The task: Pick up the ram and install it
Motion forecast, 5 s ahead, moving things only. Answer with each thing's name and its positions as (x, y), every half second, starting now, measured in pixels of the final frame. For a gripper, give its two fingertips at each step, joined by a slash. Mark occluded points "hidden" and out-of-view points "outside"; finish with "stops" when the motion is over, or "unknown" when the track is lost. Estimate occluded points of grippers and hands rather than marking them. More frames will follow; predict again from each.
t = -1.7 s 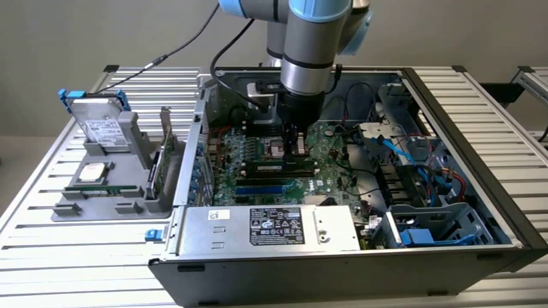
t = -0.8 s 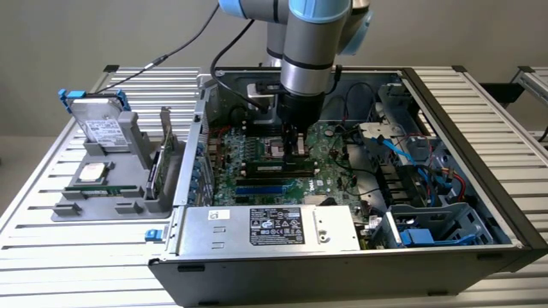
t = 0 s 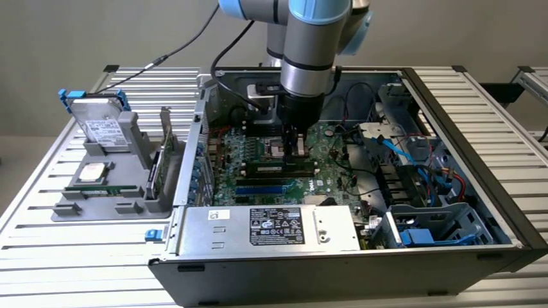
gripper: (287, 168)/(287, 169) (287, 169)/(287, 170) (287, 169)/(287, 170) (287, 168)/(287, 171) (286, 165)/(288, 174) (286, 163)/(288, 174) (286, 160)/(289, 171) (287, 157)/(289, 168) (287, 156)/(289, 166) (288, 160)/(288, 162) (288, 161)/(289, 161)

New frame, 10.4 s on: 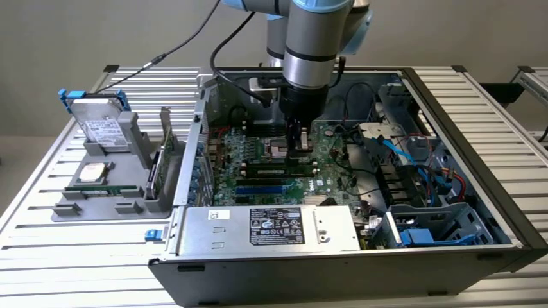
gripper: (291, 164)/(291, 164) (288, 164)/(288, 164) (285, 164)/(285, 164) (281, 164)/(281, 164) (278, 164)/(278, 164) (276, 164)/(276, 164) stops

